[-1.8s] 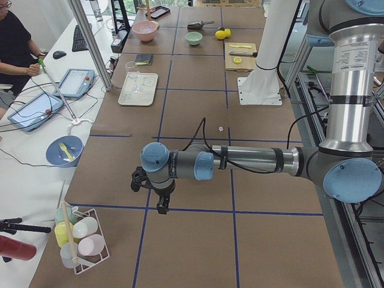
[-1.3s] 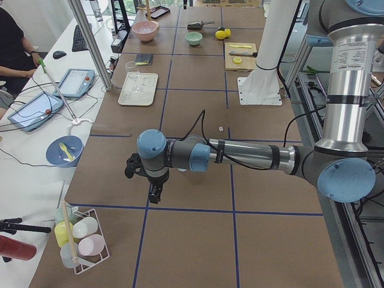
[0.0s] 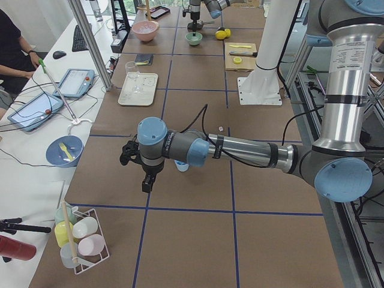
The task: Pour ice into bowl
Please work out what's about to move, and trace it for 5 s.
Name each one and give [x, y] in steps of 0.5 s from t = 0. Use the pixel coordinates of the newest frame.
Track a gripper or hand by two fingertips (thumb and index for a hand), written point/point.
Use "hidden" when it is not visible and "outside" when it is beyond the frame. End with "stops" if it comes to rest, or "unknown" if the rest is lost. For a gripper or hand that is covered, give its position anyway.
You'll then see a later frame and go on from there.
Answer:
green bowl: [194, 38] [194, 38] [192, 47] [189, 56] [186, 65] [187, 80] [188, 95] [189, 103] stops
robot's left gripper: [150, 189]/[158, 170] [149, 190]/[157, 170] [148, 187]/[156, 168] [139, 172]/[150, 154] [148, 155]/[156, 139] [165, 152]/[171, 136] [175, 157]/[179, 141] [186, 159]/[188, 144] [191, 165]/[192, 151] [192, 170]/[193, 155] [187, 168]/[188, 153]
robot's right gripper: [195, 37]/[195, 33] [194, 38]/[194, 37] [194, 36]/[194, 36] [190, 42]/[190, 41] [188, 61]/[188, 61] [193, 81]/[193, 80] [192, 96]/[192, 96] [192, 99]/[193, 98] [190, 100]/[194, 94] [189, 94]/[193, 88] [190, 83]/[193, 75]

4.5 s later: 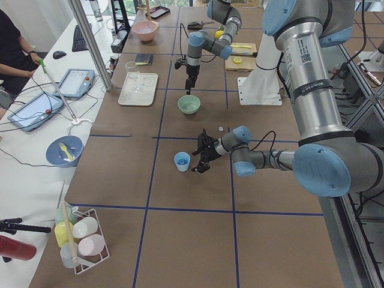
light blue cup: [182, 161] [182, 161] [182, 161] [182, 161] [182, 161] [180, 155] [177, 150] [175, 140] [173, 121] [173, 112] [176, 110]
human hand on the right: [36, 62]/[39, 64] [38, 60]/[41, 62] [39, 58]/[44, 59] [41, 57]/[46, 57] stops
robot's left gripper: [192, 170]/[193, 155] [187, 168]/[188, 153] [184, 170]/[185, 156] [182, 171]/[183, 158] [181, 172]/[182, 158] [180, 171]/[181, 158] [176, 166]/[177, 156] [172, 148]/[175, 138] [169, 123]/[172, 116] [167, 117]/[171, 113] [171, 112]/[175, 113]
robot's right gripper: [189, 95]/[193, 89] [190, 84]/[193, 76] [187, 81]/[190, 73] [186, 80]/[190, 72] [186, 80]/[189, 72] [186, 79]/[189, 72] [189, 73]/[192, 66] [192, 66]/[195, 60] [192, 63]/[194, 57] stops

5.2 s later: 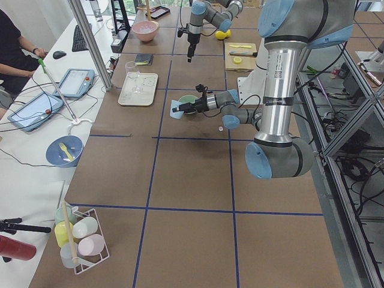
light blue cup: [177, 109] [180, 104] [181, 102] [182, 102] [182, 102] [181, 102] [181, 101] [181, 100] [183, 102] [184, 105] [186, 114]
robot's left gripper: [173, 111]/[177, 113] [177, 103]/[180, 108] [177, 99]/[180, 107] [177, 98]/[179, 108] [177, 98]/[179, 108] [176, 97]/[178, 108] [176, 96]/[178, 108] [176, 94]/[178, 105] [177, 93]/[179, 104] [178, 100]/[183, 111] [181, 110]/[188, 117]

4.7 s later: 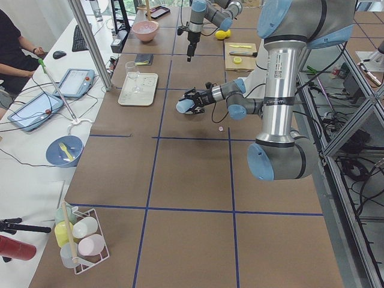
light blue cup: [185, 106] [188, 122] [187, 131] [187, 138] [186, 145] [185, 153] [185, 160] stops
human hand on the right: [40, 54]/[44, 53] [40, 55]/[44, 54] [41, 56]/[45, 55] [41, 56]/[45, 55] [40, 55]/[44, 54] [40, 55]/[44, 53] [40, 54]/[43, 53] [41, 56]/[45, 55] [41, 57]/[45, 57] [39, 58]/[43, 60] [37, 61]/[41, 62]
robot's left gripper: [179, 103]/[185, 112] [182, 122]/[189, 125] [181, 137]/[187, 134] [182, 144]/[186, 136] [182, 157]/[185, 147] [181, 165]/[184, 155] [181, 167]/[183, 157] [182, 168]/[184, 157] [183, 169]/[186, 156] [185, 167]/[188, 154] [181, 164]/[185, 150]
robot's right gripper: [190, 62]/[193, 57] [190, 63]/[193, 58] [191, 64]/[195, 59] [192, 64]/[195, 59] [192, 64]/[195, 59] [194, 66]/[197, 61] [194, 66]/[198, 62] [195, 68]/[198, 64] [193, 77]/[197, 72] [189, 87]/[193, 81] [187, 94]/[192, 87]

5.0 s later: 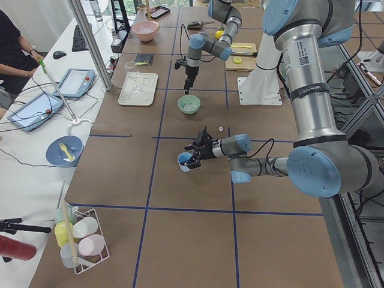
green bowl: [189, 104] [188, 102] [187, 100] [186, 93] [186, 73] [185, 52] [185, 40] [187, 40] stops
robot's left gripper: [181, 163]/[185, 150] [174, 160]/[179, 146] [167, 160]/[174, 146] [154, 147]/[161, 134] [144, 128]/[152, 117] [141, 119]/[149, 109] [141, 119]/[149, 109] [141, 120]/[149, 110] [142, 123]/[150, 114] [139, 142]/[149, 130] [140, 185]/[152, 167]
robot's right gripper: [187, 94]/[192, 88] [189, 101]/[193, 94] [191, 99]/[192, 98] [188, 91]/[188, 91] [181, 63]/[181, 63] [182, 46]/[182, 46] [189, 36]/[189, 35] [190, 35]/[190, 34] [189, 28]/[190, 24] [188, 11]/[187, 6] [189, 3]/outside

